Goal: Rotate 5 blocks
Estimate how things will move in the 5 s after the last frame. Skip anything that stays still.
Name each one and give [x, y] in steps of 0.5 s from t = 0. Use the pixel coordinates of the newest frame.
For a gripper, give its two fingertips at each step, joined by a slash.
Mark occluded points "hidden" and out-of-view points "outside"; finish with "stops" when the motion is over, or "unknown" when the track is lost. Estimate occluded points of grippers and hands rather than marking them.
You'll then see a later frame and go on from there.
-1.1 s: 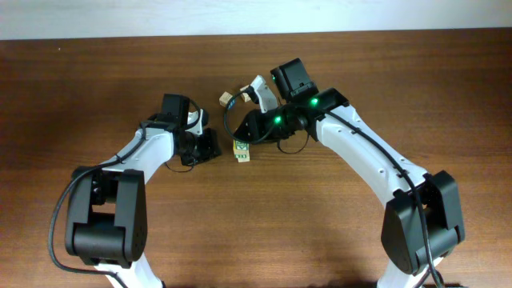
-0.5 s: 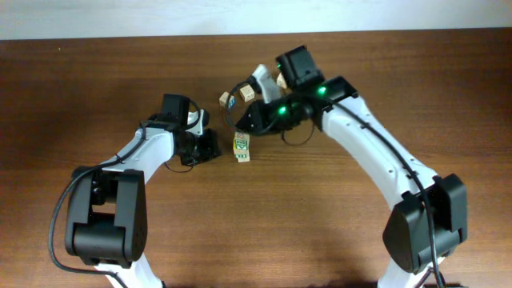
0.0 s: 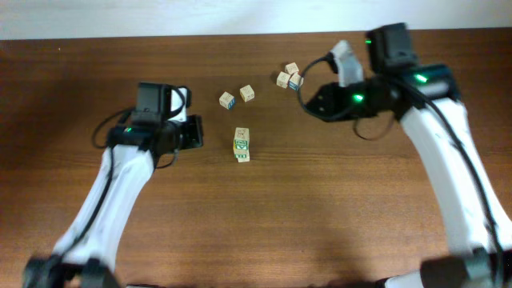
robot's left gripper: [197, 130]/[197, 130] [147, 134]/[185, 128] [144, 135]/[188, 128] [144, 135]/[188, 128] [144, 134]/[188, 128] [144, 134]/[188, 128] [144, 134]/[188, 128] [144, 134]/[188, 128] [128, 135]/[174, 127] [121, 166]/[168, 170] [128, 179]/[173, 184]
robot's right gripper: [309, 109]/[317, 108] [361, 141]/[386, 139] [354, 151]/[401, 150] [350, 105]/[398, 93] [359, 168]/[406, 156] [344, 184]/[385, 171] stops

